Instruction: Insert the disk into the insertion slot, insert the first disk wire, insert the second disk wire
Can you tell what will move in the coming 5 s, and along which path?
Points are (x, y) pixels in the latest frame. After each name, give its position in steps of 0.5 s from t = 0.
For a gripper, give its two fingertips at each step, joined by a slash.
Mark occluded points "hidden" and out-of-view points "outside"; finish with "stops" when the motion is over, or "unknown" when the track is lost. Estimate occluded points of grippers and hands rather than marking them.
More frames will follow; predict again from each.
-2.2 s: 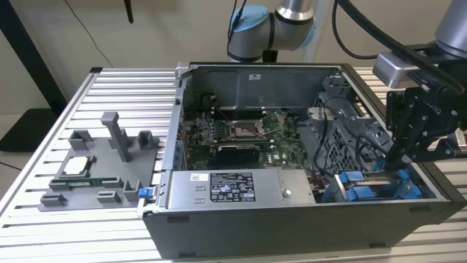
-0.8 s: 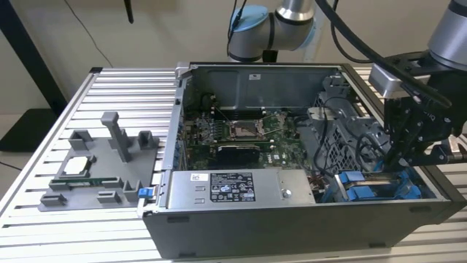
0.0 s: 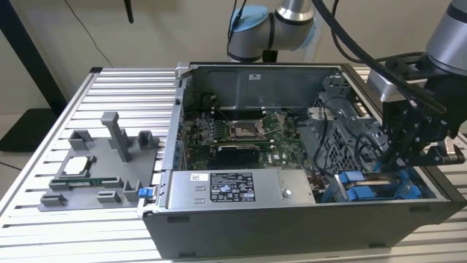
gripper: (390, 166)/(390, 166) (389, 167)/(389, 167) (388, 168)/(388, 168) (388, 168)/(388, 168) (388, 169)/(388, 169) (388, 169)/(388, 169) (388, 169)/(388, 169) (388, 169)/(388, 169) (386, 171)/(386, 171) (376, 148)/(404, 190) (376, 148)/(404, 190)

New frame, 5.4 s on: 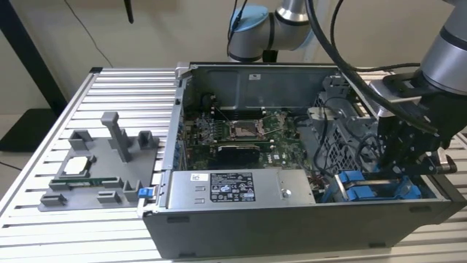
gripper: (378, 145)/(407, 188) (382, 139)/(412, 182) (384, 136)/(415, 179) (386, 133)/(418, 177) (388, 132)/(420, 176) (390, 132)/(423, 175) (392, 131)/(425, 175) (394, 131)/(427, 174) (397, 130)/(430, 174) (400, 130)/(434, 173) (402, 128)/(435, 171)

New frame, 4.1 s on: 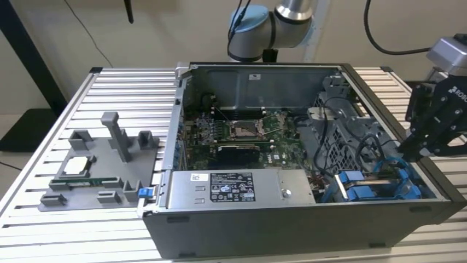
gripper: (397, 130)/(431, 173) (401, 130)/(435, 173) (402, 128)/(435, 171) (403, 127)/(435, 170) (403, 125)/(434, 169) (403, 125)/(434, 168) (402, 125)/(432, 168) (402, 125)/(431, 168) (404, 135)/(422, 163) (407, 151)/(407, 151) (408, 152)/(408, 152)

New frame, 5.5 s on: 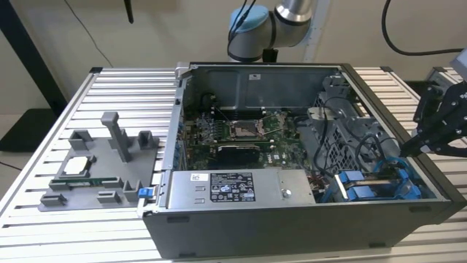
black disk cable: (373, 145) (372, 145) (371, 144) (370, 144) (368, 143) (366, 142) (363, 142) (361, 142) stops
gripper: (408, 152)/(408, 152) (406, 151)/(406, 151) (403, 149)/(403, 149) (399, 147)/(399, 147) (393, 146)/(393, 146) (384, 146)/(384, 146) (377, 146)/(377, 146) (374, 146)/(374, 146) (375, 148)/(375, 148) (376, 150)/(376, 150) (377, 155)/(377, 155)

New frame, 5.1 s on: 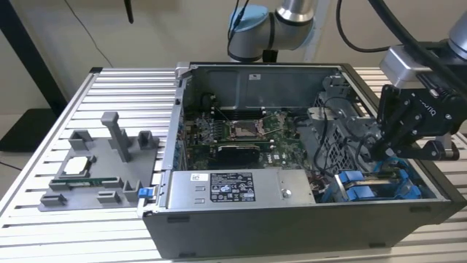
gripper: (378, 156)/(378, 156) (377, 159)/(377, 159) (377, 161)/(377, 161) (377, 161)/(377, 161) (377, 161)/(377, 161) (377, 162)/(377, 162) (379, 163)/(379, 163) (379, 165)/(379, 165) stops

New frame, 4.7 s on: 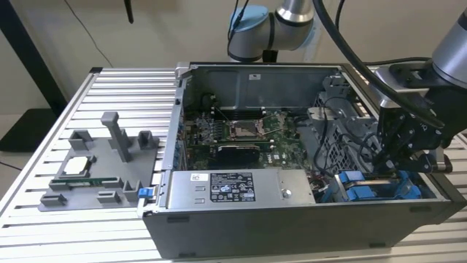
gripper: (380, 167)/(380, 167) (381, 168)/(381, 168) (380, 168)/(380, 168) (379, 169)/(379, 169) (378, 169)/(378, 169) (378, 169)/(378, 169) (377, 171)/(377, 171) (369, 146)/(393, 191) (372, 142)/(396, 188) (373, 140)/(398, 186) (375, 137)/(400, 183)

